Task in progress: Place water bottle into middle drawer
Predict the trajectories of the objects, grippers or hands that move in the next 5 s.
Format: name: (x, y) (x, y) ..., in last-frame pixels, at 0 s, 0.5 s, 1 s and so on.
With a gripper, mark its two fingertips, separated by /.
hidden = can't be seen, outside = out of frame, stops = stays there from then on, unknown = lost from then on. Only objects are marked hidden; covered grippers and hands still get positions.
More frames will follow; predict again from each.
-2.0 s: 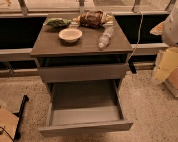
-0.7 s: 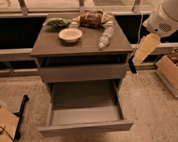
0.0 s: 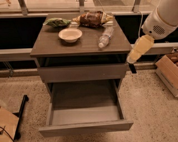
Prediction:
clear plastic water bottle: (106, 37) (106, 37) (106, 37) (106, 37) (106, 37) (106, 33) (105, 31) (104, 31) (104, 33) (102, 36) (91, 46)
robot gripper with yellow fingers: (129, 62)/(129, 57) (111, 55)/(112, 50) (103, 50)/(105, 47) (99, 47)/(104, 46) (96, 44)/(102, 45) (98, 42)/(103, 43) (101, 40)/(106, 40) (104, 38)/(108, 37) (107, 41)/(108, 38) (108, 46)/(108, 41) (102, 56)/(102, 49)

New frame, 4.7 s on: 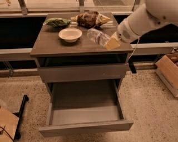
clear plastic water bottle: (99, 38) (87, 50) (80, 69) (77, 85) (74, 88) (72, 98) (71, 103) (70, 106) (74, 108) (79, 110) (83, 110)
robot gripper with yellow fingers: (107, 48)/(107, 43) (99, 61)/(99, 53) (96, 77)/(94, 67) (94, 90)/(91, 80) (91, 93)/(88, 83) (87, 103)/(84, 94) (85, 108)/(83, 99) (84, 111)/(82, 102) (87, 113)/(84, 106) (90, 115)/(88, 108) (93, 114)/(91, 108)

